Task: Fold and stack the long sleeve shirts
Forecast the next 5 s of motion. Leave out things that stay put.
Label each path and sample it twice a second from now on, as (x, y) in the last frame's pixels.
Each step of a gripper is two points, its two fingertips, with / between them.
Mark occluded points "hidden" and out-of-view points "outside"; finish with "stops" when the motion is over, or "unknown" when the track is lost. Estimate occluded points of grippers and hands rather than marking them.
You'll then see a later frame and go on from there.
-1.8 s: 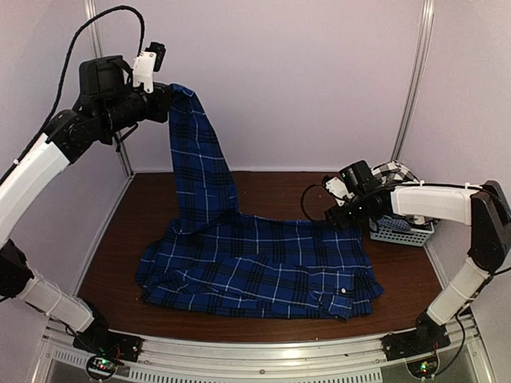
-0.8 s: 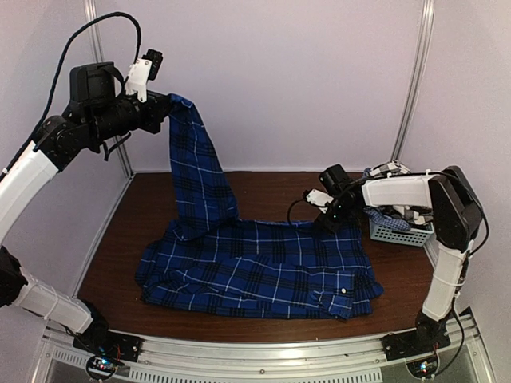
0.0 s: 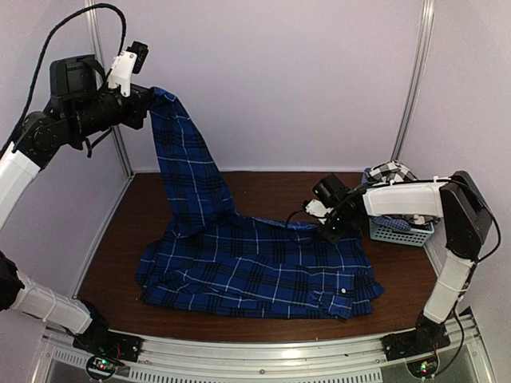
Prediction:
blue plaid long sleeve shirt: (240, 252) (238, 258) (238, 261) (239, 263) (248, 270) (253, 273) stops
left gripper: (161, 93)/(161, 97) (155, 111)/(155, 114) (150, 120)/(150, 123) (155, 131)/(155, 134) (182, 172)/(181, 175) (223, 213)/(220, 216) (263, 250)/(260, 252) (247, 234)/(236, 244) (235, 224)/(219, 239) (233, 224)/(215, 241) (230, 224)/(213, 241)
right gripper: (327, 238)/(332, 242) (331, 255)/(336, 258) (331, 265)/(336, 269) (331, 272)/(336, 276) (326, 264)/(334, 270) (325, 262)/(333, 268) (331, 255)/(339, 263) (302, 248)/(310, 256) (277, 244)/(285, 252) (268, 246)/(274, 252) (275, 243)/(278, 247)

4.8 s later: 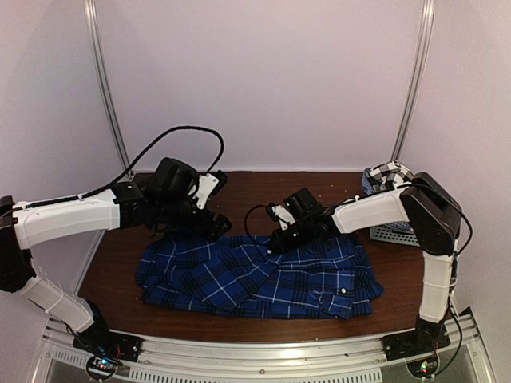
blue plaid long sleeve shirt: (255, 273) (257, 272) (259, 272) (259, 273) (259, 273) (261, 271) (263, 268) (264, 263) (265, 262) (267, 260) (251, 260)
left gripper: (232, 224)/(213, 241) (228, 225)/(212, 242) (226, 231)/(213, 247) (224, 245)/(212, 261) (221, 263)/(207, 277) (227, 252)/(215, 266) (232, 232)/(222, 247) (232, 207)/(225, 222) (222, 219)/(217, 235) (230, 214)/(226, 229) (247, 200)/(242, 213)
right gripper: (269, 247)/(272, 251) (292, 236)/(295, 239) (327, 234)/(329, 238) (333, 239)/(335, 244) (331, 239)/(336, 248) (333, 253)/(339, 264) (328, 269)/(335, 281) (313, 281)/(322, 294) (312, 268)/(320, 282) (316, 281)/(324, 293) (276, 300)/(284, 313)

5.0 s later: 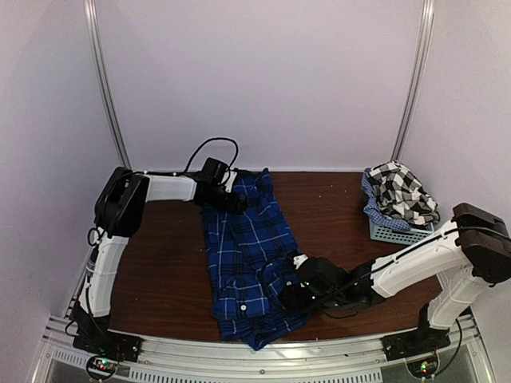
blue plaid long sleeve shirt: (252, 260) (244, 257) (242, 254) (243, 254) (245, 255) (252, 256) (255, 257) (255, 262) (255, 269) (255, 247) (254, 235)
left gripper: (247, 201)/(242, 214) (247, 193)/(239, 207) (238, 193)/(229, 206) (214, 216)/(203, 229) (216, 263)/(199, 278) (226, 314)/(206, 327) (231, 333)/(219, 339) (234, 334)/(230, 339) (236, 335)/(233, 338) (219, 263)/(217, 266) (212, 240)/(211, 243)
right gripper: (279, 298)/(287, 312) (264, 310)/(277, 327) (264, 317)/(281, 336) (268, 317)/(289, 331) (278, 314)/(298, 327) (296, 308)/(310, 323) (302, 305)/(314, 319) (302, 312)/(311, 322) (302, 318)/(306, 322) (287, 257)/(290, 260) (279, 233)/(283, 236)

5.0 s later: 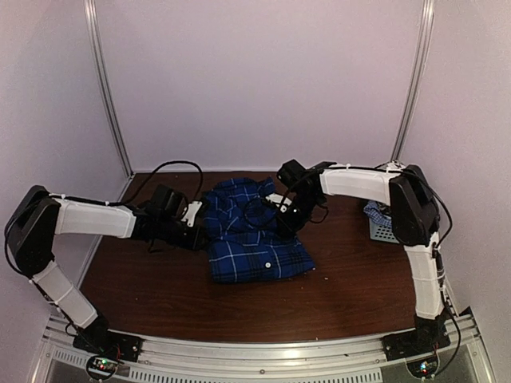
blue plaid long sleeve shirt: (254, 235) (252, 233) (250, 233) (249, 233) (250, 234) (249, 232) (245, 227) (245, 227) (244, 228) (245, 230) (250, 235)
left gripper: (212, 240)/(211, 243) (210, 244)/(208, 248) (209, 239)/(207, 244) (212, 233)/(210, 239) (215, 240)/(213, 245) (216, 242)/(214, 246) (208, 229)/(206, 233) (216, 247)/(213, 250) (212, 234)/(207, 245) (213, 253)/(210, 262) (219, 274)/(216, 278)
right gripper: (279, 233)/(283, 236) (282, 230)/(285, 234) (281, 229)/(285, 234) (278, 232)/(281, 235) (278, 231)/(281, 234) (278, 226)/(280, 229) (275, 212)/(278, 215) (274, 225)/(276, 228) (284, 220)/(290, 230) (285, 246)/(289, 253) (291, 269)/(293, 273)

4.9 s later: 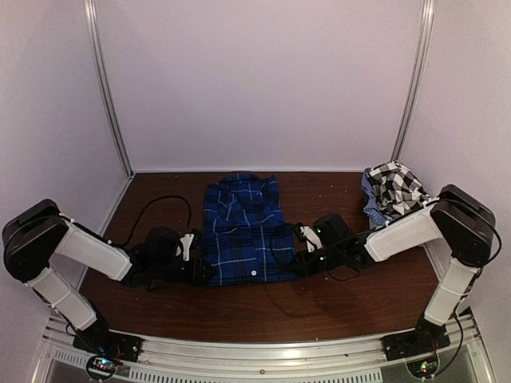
blue plaid long sleeve shirt: (247, 232) (264, 246) (274, 255) (274, 255) (274, 255) (275, 259) (280, 269) (284, 270) (285, 269) (286, 265) (283, 264)
left gripper: (217, 271)/(215, 275) (226, 286)/(223, 291) (229, 290)/(222, 300) (227, 282)/(216, 299) (230, 281)/(216, 299) (230, 288)/(219, 311) (229, 290)/(232, 324) (238, 301)/(232, 320) (245, 293)/(242, 300) stops
right gripper: (287, 266)/(290, 270) (304, 284)/(307, 289) (307, 298)/(314, 306) (296, 307)/(311, 320) (294, 317)/(316, 333) (297, 319)/(320, 336) (305, 326)/(325, 339) (306, 323)/(324, 334) (306, 322)/(326, 333) (307, 317)/(330, 331) (300, 328)/(322, 341)

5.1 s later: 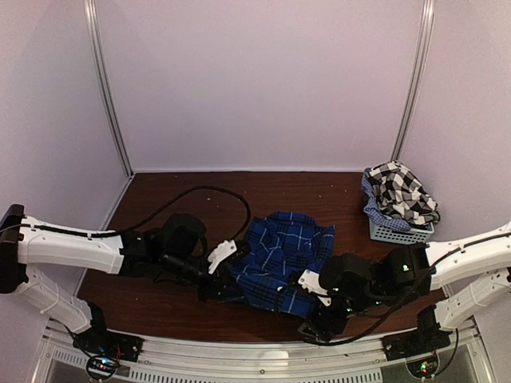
blue plaid long sleeve shirt: (283, 264) (271, 279) (260, 289) (258, 282) (258, 280) (257, 275) (260, 266) (260, 264) (264, 262) (270, 262) (271, 262)
left gripper: (244, 294)/(243, 298) (232, 303)/(230, 306) (227, 303)/(225, 305) (229, 269)/(228, 272) (230, 261)/(228, 264) (232, 248)/(230, 252) (234, 229)/(233, 232) (229, 231)/(227, 234) (222, 237)/(221, 240) (222, 233)/(220, 236) (219, 225)/(216, 228)
right gripper: (299, 330)/(321, 342) (297, 322)/(316, 335) (294, 317)/(297, 321) (295, 285)/(298, 288) (290, 281)/(292, 284) (286, 273)/(289, 276) (290, 254)/(292, 258) (283, 245)/(285, 248) (288, 240)/(290, 243) (296, 236)/(300, 241) (305, 231)/(310, 239)

